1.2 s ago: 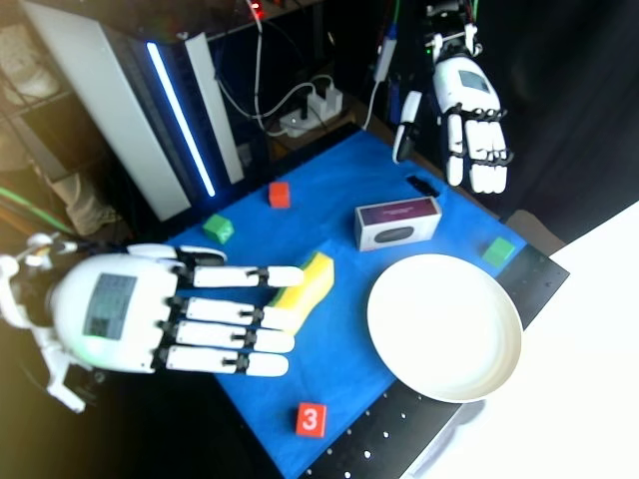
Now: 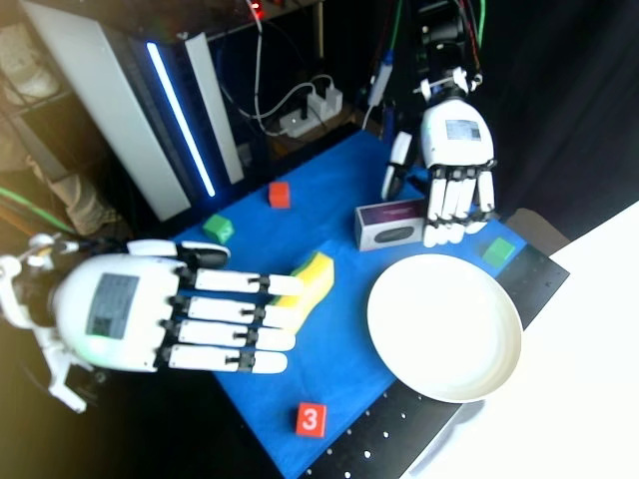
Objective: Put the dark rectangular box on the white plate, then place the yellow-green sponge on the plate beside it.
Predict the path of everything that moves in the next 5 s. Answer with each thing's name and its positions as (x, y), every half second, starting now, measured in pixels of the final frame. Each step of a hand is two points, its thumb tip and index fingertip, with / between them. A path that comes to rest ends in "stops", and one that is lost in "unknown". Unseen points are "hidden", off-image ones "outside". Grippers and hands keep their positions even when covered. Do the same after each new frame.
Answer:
dark purple and white rectangular box: (397, 224) (407, 222) (441, 200) (449, 246) (457, 292) (462, 319) stops
yellow-green sponge: (301, 292) (301, 292) (301, 292) (301, 292) (301, 292) (301, 292) (301, 292) (301, 292) (301, 290) (311, 285) (361, 272)
left robot hand: (227, 256)/(301, 285) (227, 256)/(301, 286) (231, 257)/(304, 284) (233, 259)/(307, 287) (236, 261)/(311, 290) (237, 262)/(313, 291) (238, 259)/(319, 286) (260, 248)/(343, 271) (270, 268)/(328, 288) (287, 275)/(332, 296) (337, 263)/(386, 283)
right robot hand: (386, 198)/(429, 244) (402, 201)/(432, 228) (429, 173)/(456, 193) (434, 205)/(480, 244) (438, 238)/(504, 295) (426, 232)/(504, 286) (393, 176)/(468, 199) (372, 152)/(437, 159) (367, 144)/(436, 141) (365, 139)/(437, 132) (364, 138)/(437, 134)

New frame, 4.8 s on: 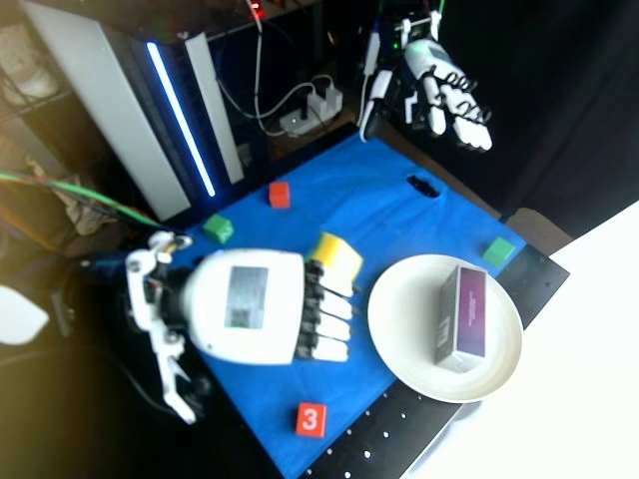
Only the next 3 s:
yellow-green sponge: (327, 278) (410, 262) (427, 269) (401, 296) stops
left robot hand: (302, 269)/(350, 291) (390, 254)/(438, 270) (410, 256)/(456, 271) (401, 249)/(486, 260) (351, 237)/(453, 265) (267, 207)/(341, 235) (211, 194)/(236, 234)
right robot hand: (365, 139)/(438, 134) (362, 138)/(434, 134) (360, 141)/(431, 140) (359, 139)/(432, 139) (357, 135)/(436, 128) (357, 117)/(453, 99) (357, 94)/(458, 77)

